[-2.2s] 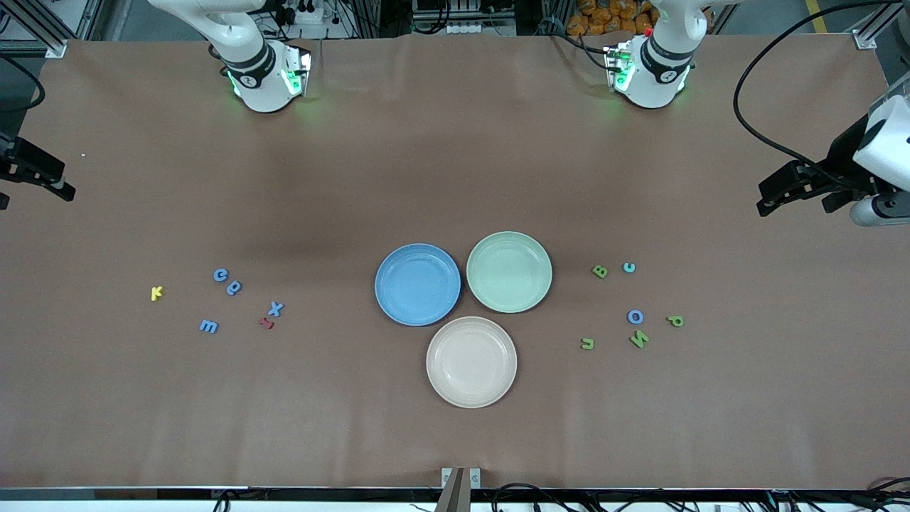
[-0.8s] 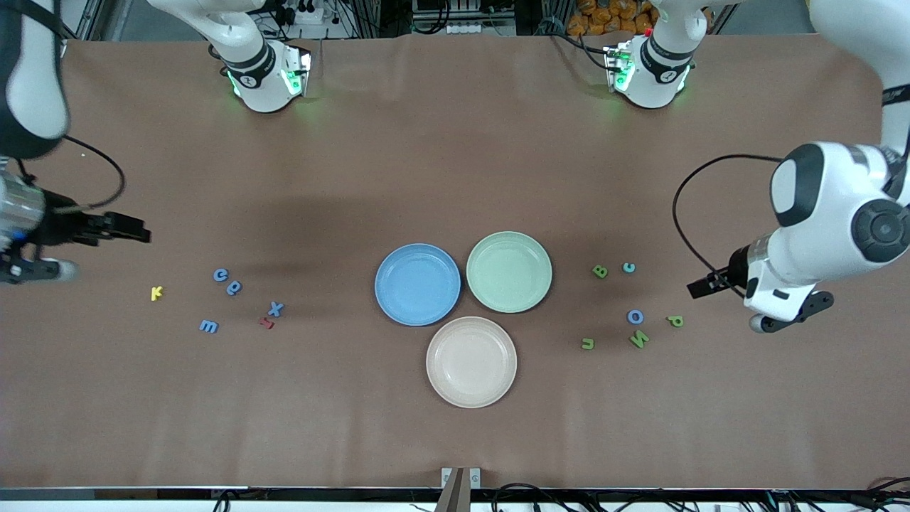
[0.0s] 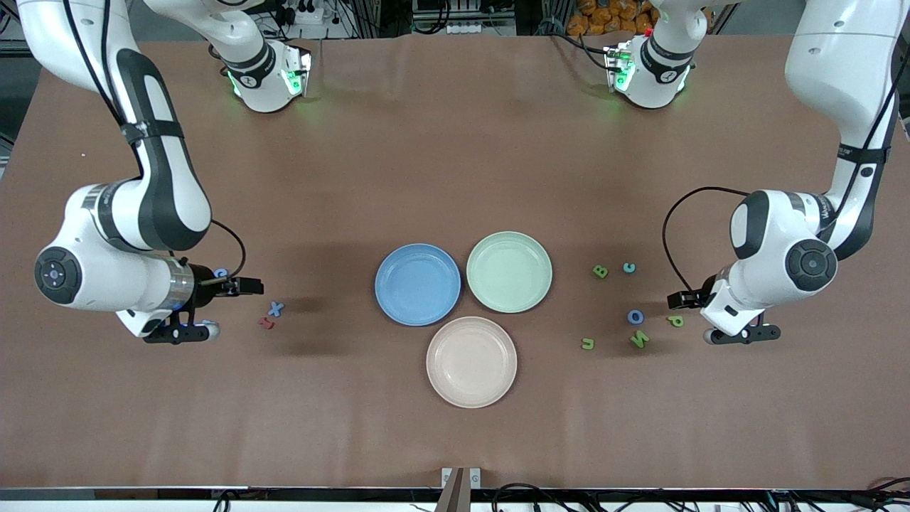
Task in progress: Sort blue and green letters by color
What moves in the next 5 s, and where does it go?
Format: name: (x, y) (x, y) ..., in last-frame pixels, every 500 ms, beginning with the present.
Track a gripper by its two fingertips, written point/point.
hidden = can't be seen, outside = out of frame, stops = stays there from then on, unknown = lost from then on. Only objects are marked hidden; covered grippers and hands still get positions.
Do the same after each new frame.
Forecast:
green letter P: (675, 321) (675, 321) (675, 321) hidden hidden hidden hidden hidden hidden (495, 282) (495, 282)
robot's left gripper: (674, 306)/(709, 303) (670, 312)/(699, 313) (667, 319)/(695, 320) (666, 322)/(690, 323) (668, 323)/(683, 324) (643, 329)/(659, 332) (541, 303)/(557, 306) (486, 275)/(506, 275) (513, 302)/(552, 301) (584, 328)/(614, 332) (580, 329)/(606, 333)
robot's right gripper: (223, 292)/(262, 289) (255, 313)/(292, 310) (270, 319)/(304, 325) (266, 315)/(297, 327) (263, 303)/(295, 315) (263, 298)/(296, 310) (264, 312)/(295, 323) (264, 315)/(296, 325) (253, 310)/(287, 320) (257, 305)/(289, 315) (255, 301)/(288, 312)

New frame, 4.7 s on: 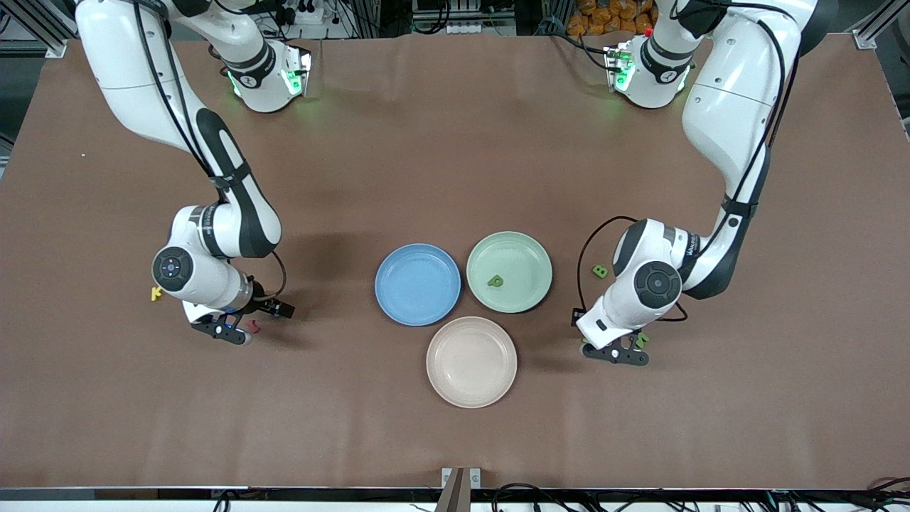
green lowercase u: (587, 343) (587, 343) hidden hidden hidden hidden hidden hidden hidden (483, 279) (483, 279)
robot's left gripper: (580, 328)/(607, 332) (580, 329)/(606, 333) (579, 333)/(604, 337) (583, 342)/(604, 345) (582, 344)/(603, 347) (592, 349)/(596, 349) (570, 341)/(575, 341) (508, 298)/(512, 297) (485, 272)/(500, 269) (555, 287)/(597, 289) (584, 265)/(623, 275)
robot's right gripper: (257, 301)/(289, 312) (255, 302)/(287, 313) (255, 302)/(287, 314) (270, 308)/(281, 312) (292, 307)/(301, 311) (378, 283)/(387, 290) (386, 274)/(408, 292) (302, 299)/(335, 316) (214, 329)/(252, 336) (188, 337)/(226, 340) (179, 328)/(215, 332)

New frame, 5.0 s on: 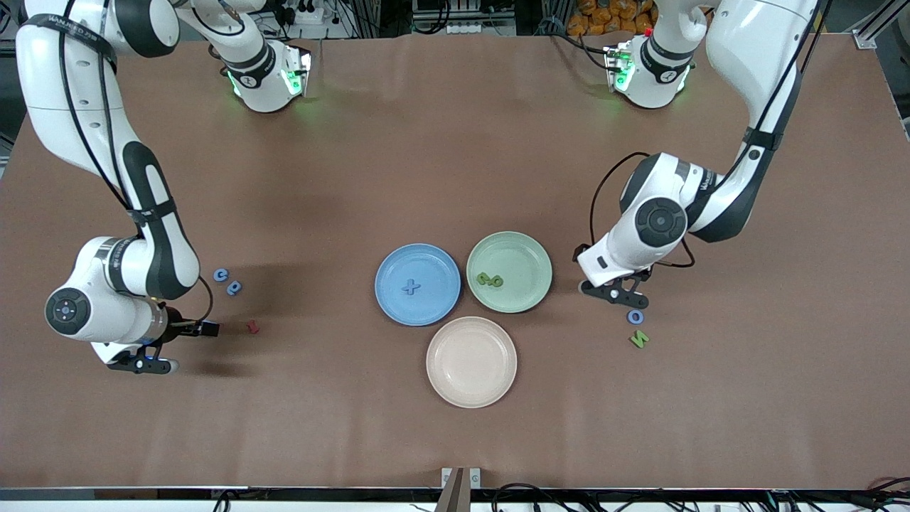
blue letter E: hidden hidden (209, 327) (212, 327) (213, 329) hidden hidden (429, 296) (436, 299) stops
green letter B: hidden (600, 272) hidden hidden hidden hidden hidden hidden (509, 284) stops
robot's left gripper: (584, 266)/(623, 276) (588, 254)/(619, 266) (586, 253)/(614, 267) (585, 259)/(611, 273) (587, 267)/(605, 277) (588, 275)/(601, 281) (560, 279)/(574, 284) (491, 270)/(516, 272) (541, 316)/(582, 317) (626, 342)/(666, 342) (660, 344)/(698, 361)
robot's right gripper: (179, 328)/(216, 332) (188, 324)/(223, 328) (190, 318)/(225, 323) (197, 320)/(218, 323) (210, 324)/(224, 326) (271, 314)/(286, 317) (348, 273)/(363, 281) (397, 256)/(418, 271) (358, 264)/(390, 287) (302, 276)/(339, 291) (226, 296)/(263, 308)

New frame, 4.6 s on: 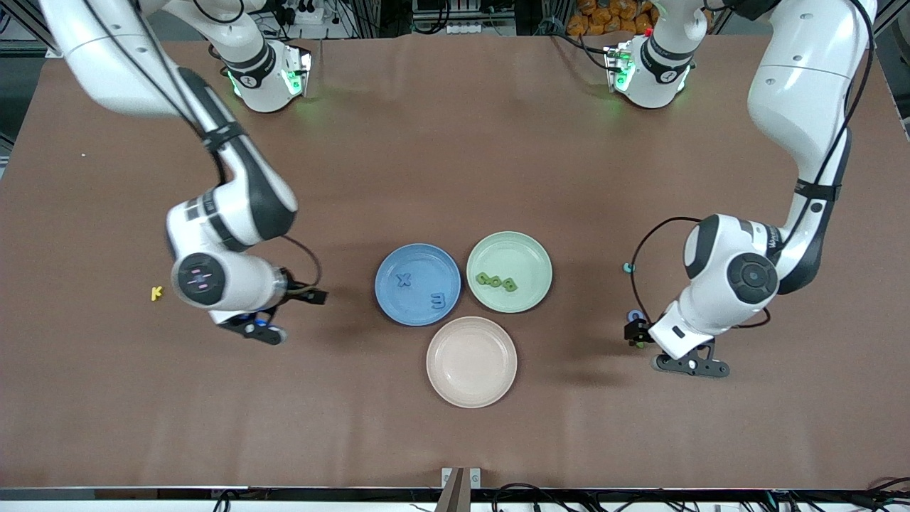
robot's left gripper: (631, 343)/(672, 347) (657, 343)/(691, 360) (637, 343)/(667, 360) (632, 341)/(660, 357) (632, 341)/(660, 356) (630, 340)/(658, 355) (630, 339)/(655, 351) (638, 342)/(651, 349) (626, 340)/(639, 347) (564, 319)/(578, 324) (511, 285)/(526, 286)
robot's right gripper: (283, 281)/(322, 293) (224, 297)/(259, 308) (221, 284)/(254, 296) (219, 275)/(250, 290) (225, 275)/(254, 290) (230, 276)/(258, 292) (223, 279)/(252, 295) (220, 280)/(249, 295) (224, 281)/(251, 295) (234, 288)/(244, 293) (267, 297)/(276, 302)

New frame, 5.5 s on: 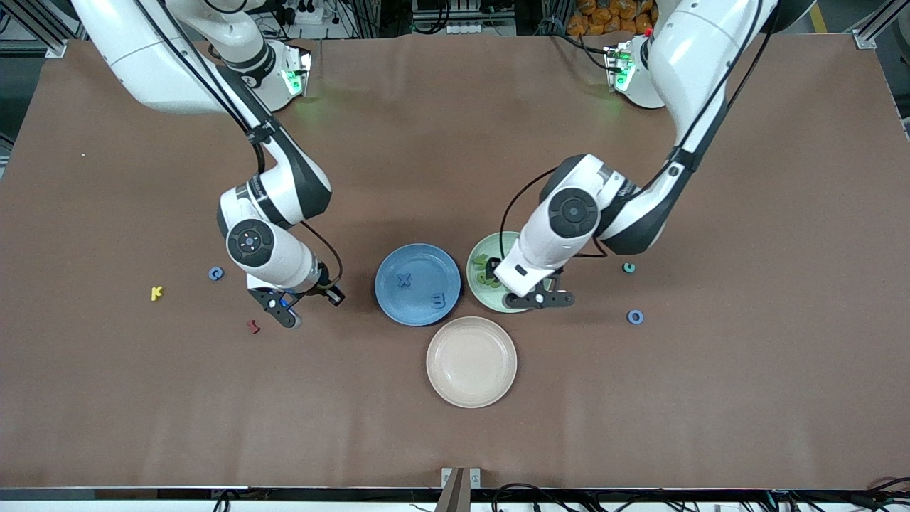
robot's left gripper: (497, 278)/(530, 277) (570, 290)/(616, 281) (640, 259)/(692, 249) (697, 249)/(751, 245) (728, 215)/(784, 208) (737, 207)/(793, 199) (745, 209)/(800, 200) (747, 212)/(801, 203) stops
robot's right gripper: (328, 287)/(336, 294) (395, 275)/(401, 284) (379, 270)/(397, 301) (296, 287)/(326, 311) (214, 289)/(248, 301) (196, 278)/(230, 281) (198, 270)/(232, 272) (205, 270)/(226, 271) (221, 278)/(234, 279) (339, 287)/(352, 291) (392, 285)/(409, 298)

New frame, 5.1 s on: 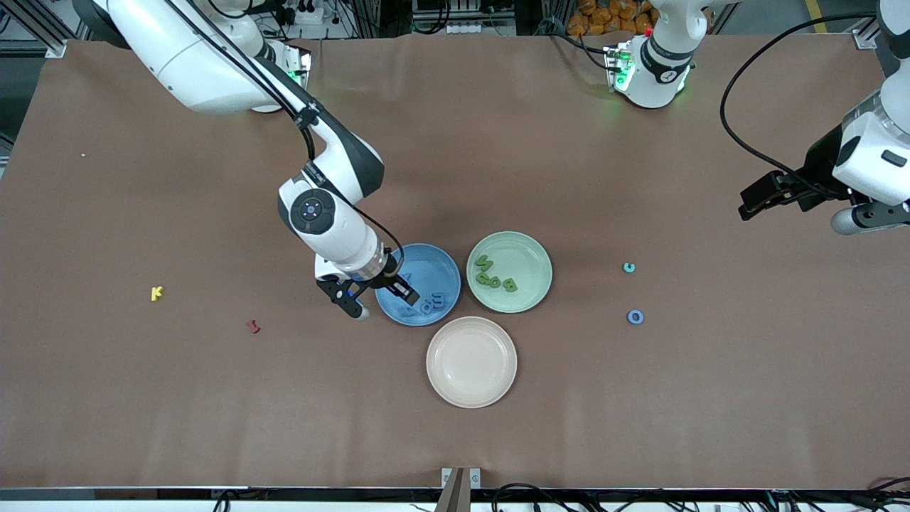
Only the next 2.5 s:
robot's left gripper: (744, 216)/(798, 207) (743, 216)/(797, 207) (755, 216)/(814, 209) (764, 212)/(825, 206) (763, 205)/(824, 199) (761, 203)/(822, 197)
robot's right gripper: (394, 284)/(414, 300) (342, 294)/(373, 315) (262, 303)/(301, 310) (159, 247)/(205, 249) (119, 226)/(170, 227) (71, 207)/(129, 208)

